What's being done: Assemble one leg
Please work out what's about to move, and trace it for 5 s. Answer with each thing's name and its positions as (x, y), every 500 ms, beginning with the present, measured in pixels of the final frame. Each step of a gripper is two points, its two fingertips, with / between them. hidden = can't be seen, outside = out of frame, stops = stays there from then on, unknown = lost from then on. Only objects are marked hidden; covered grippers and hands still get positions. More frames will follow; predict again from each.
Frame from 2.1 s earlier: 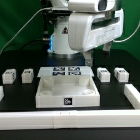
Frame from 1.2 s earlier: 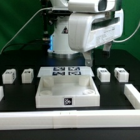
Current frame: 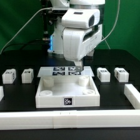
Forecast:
white square tabletop: (67, 91) (67, 91) (67, 91) (67, 91) (67, 91) (68, 91) (68, 91) (70, 92) (78, 95) (93, 99) (100, 101)
gripper: (81, 70)/(88, 63) (77, 72)/(77, 65) (75, 73)/(74, 66) (75, 76)/(73, 68) (73, 83)/(71, 74) (72, 81)/(71, 76) (72, 79)/(72, 78) (72, 79)/(72, 78) (82, 82)/(82, 81) (96, 86)/(95, 85) (103, 88)/(102, 87)

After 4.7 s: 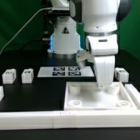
white square tabletop: (98, 100) (100, 101) (102, 101) stops
gripper: (100, 87)/(100, 86) (103, 88)/(102, 87) (103, 90)/(101, 85) (103, 86)/(100, 78) (97, 76)/(98, 69) (94, 76)/(99, 69) (91, 75)/(106, 70) (100, 72)/(120, 70) (114, 71)/(134, 68) (114, 71)/(134, 68) (113, 71)/(132, 69)

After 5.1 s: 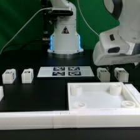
white table leg with tags: (121, 75) (121, 75) (121, 75) (121, 75) (121, 75) (122, 75) (122, 72) (118, 61) (118, 58) (117, 58) (116, 56)
gripper: (113, 70)/(131, 68) (115, 70)/(134, 69) (115, 71)/(134, 69) (116, 73)/(134, 72) (114, 75)/(132, 74) (119, 75)/(127, 74) (119, 73)/(127, 72) (115, 59)/(123, 59) (114, 57)/(123, 57) (116, 59)/(125, 59) (112, 53)/(122, 52)

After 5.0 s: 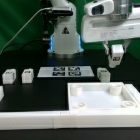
white table leg with tags: (116, 56) (111, 58) (115, 61) (118, 64) (121, 66) (124, 69) (131, 77) (131, 80) (129, 82) (132, 86) (131, 89)
gripper: (112, 53)/(122, 52) (106, 55)/(116, 54) (111, 59)/(121, 57) (113, 63)/(124, 61) (109, 65)/(120, 64) (117, 66)/(129, 64) (125, 73)/(137, 71) (125, 74)/(136, 72) (122, 77)/(134, 75) (125, 81)/(137, 79) (125, 85)/(136, 83)

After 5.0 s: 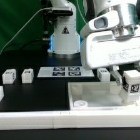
white table leg with tags: (131, 89) (130, 89) (128, 90) (128, 90) (128, 90) (128, 90) (128, 90) (128, 90) (130, 90) stops
gripper: (125, 85)/(136, 83) (124, 86)/(135, 84) (119, 87)/(139, 83) (117, 84)/outside (116, 78)/outside (115, 80)/(139, 74) (117, 83)/outside (116, 82)/outside (123, 79)/(134, 76) (123, 79)/(135, 76) (124, 78)/(138, 77)

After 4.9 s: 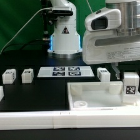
gripper: (124, 78)/(137, 77) (127, 76)/(139, 78) (132, 75)/outside (127, 73)/outside (120, 78)/outside (118, 82)/outside (118, 83)/outside (124, 81)/(136, 78) (123, 80)/(137, 78) (125, 78)/(138, 80) (128, 78)/(138, 81)

